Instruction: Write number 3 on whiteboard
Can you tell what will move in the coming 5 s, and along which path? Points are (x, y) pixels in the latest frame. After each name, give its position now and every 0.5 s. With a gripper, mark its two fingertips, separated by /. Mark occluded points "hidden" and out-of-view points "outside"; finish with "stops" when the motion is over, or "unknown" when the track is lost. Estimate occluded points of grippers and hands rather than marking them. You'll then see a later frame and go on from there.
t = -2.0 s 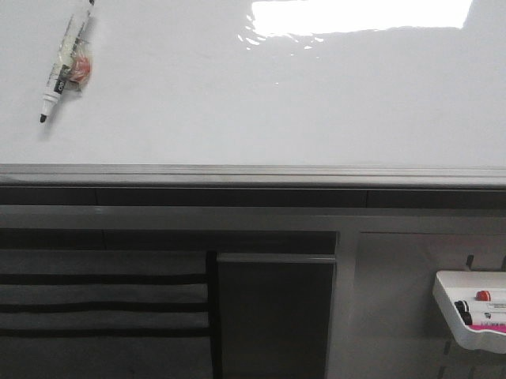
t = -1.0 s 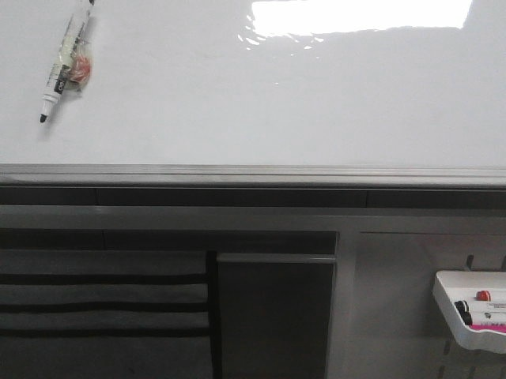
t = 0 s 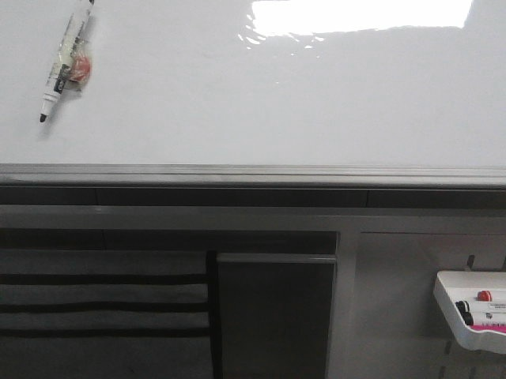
white marker with taped red magnet: (68, 59) (68, 59) (68, 59) (68, 59) (68, 59) (68, 58) (73, 58) (79, 52) (117, 48) (156, 46) (156, 45)
left gripper: outside outside outside (29, 72)/(8, 51) (69, 90)/(52, 57) (77, 84)/(57, 65) (78, 82)/(60, 66) (67, 82)/(64, 55) (89, 86)/(87, 57) (117, 92)/(119, 51) (118, 92)/(119, 51)
right gripper: outside outside outside outside outside outside outside outside (425, 33)/(459, 54) outside (158, 34)/(217, 22)

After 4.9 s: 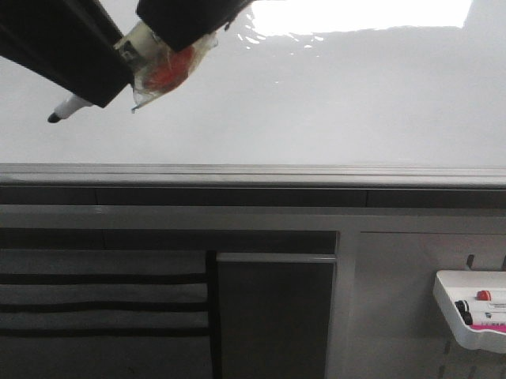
white marker with taped red magnet: (156, 45) (156, 43) (199, 41) (391, 44) (345, 34) (318, 31) (315, 49) (303, 83) (304, 83) (312, 59) (259, 33)
left gripper: (119, 92)/(119, 51) (117, 92)/(118, 50) (99, 54)/(123, 19) (0, 28)/(3, 5) (0, 28)/(5, 8) (0, 28)/(6, 9) (0, 27)/(6, 9) (0, 27)/(6, 9) (9, 23)/(10, 6) (24, 16)/(17, 2) (105, 41)/(109, 6)
right gripper: (157, 32)/(221, 20) (164, 39)/(202, 32) (209, 30)/(233, 30) (398, 32)/(415, 33) (354, 19)/(368, 22) (326, 16)/(340, 18) (320, 36)/(335, 36) (306, 73)/(323, 72) (312, 75)/(330, 71) (332, 54)/(351, 44) (284, 29)/(303, 18)

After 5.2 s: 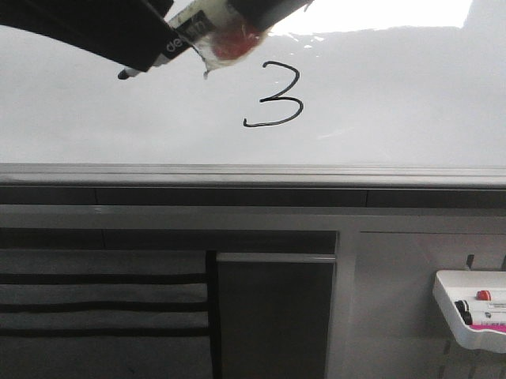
white marker with taped red magnet: (221, 21) (221, 21) (217, 14) (173, 15) (35, 53) (28, 60) stops
left gripper: (156, 60)/(168, 9) (177, 84)/(166, 22) (176, 66)/(177, 29) (140, 64)/(140, 28) (27, 100)/(28, 61) (37, 108)/(43, 66) (39, 94)/(38, 54) (36, 63)/(17, 17) outside outside outside
right gripper: (247, 17)/(265, 8) (250, 16)/(269, 6) (267, 9)/(285, 3) (302, 2)/(316, 0) outside outside outside outside outside outside outside

